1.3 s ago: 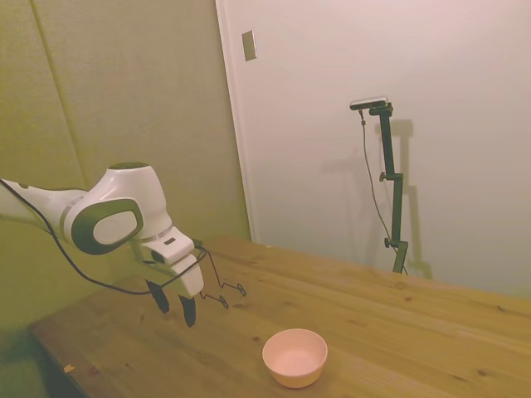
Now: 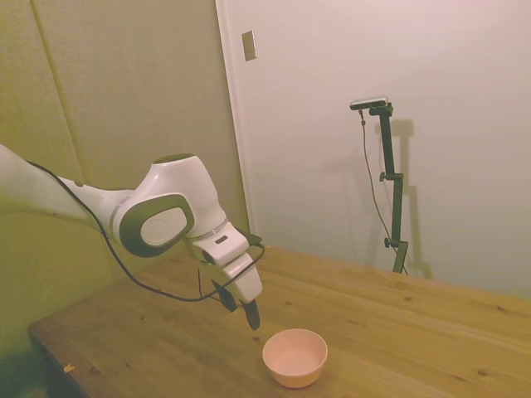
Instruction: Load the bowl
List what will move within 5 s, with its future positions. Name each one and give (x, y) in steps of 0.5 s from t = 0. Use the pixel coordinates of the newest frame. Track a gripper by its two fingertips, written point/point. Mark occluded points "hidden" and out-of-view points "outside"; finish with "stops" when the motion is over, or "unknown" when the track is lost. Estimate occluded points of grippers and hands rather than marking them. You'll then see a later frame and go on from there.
pink bowl: (295, 358) (295, 358) (295, 358) (294, 358) (289, 354) (284, 342) (269, 317) (238, 275) (222, 258) (220, 262) (220, 268)
gripper: (254, 325)/(234, 308) (282, 342)/(261, 326) (286, 354)/(266, 338) (283, 349)/(268, 338) (281, 349)/(275, 344) (280, 338)/(279, 338) (253, 302)/(253, 302) (220, 255)/(220, 255) (209, 247)/(209, 247) (209, 252)/(209, 252) (206, 256)/(206, 256)

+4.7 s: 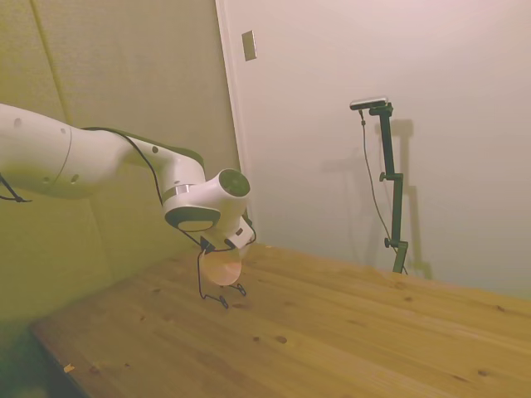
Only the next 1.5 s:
pink bowl: (221, 265) (220, 270) (220, 275) (219, 279)
gripper: (209, 253)/(209, 253) (206, 257)/(206, 257) (207, 263)/(207, 263) (207, 264)/(207, 264)

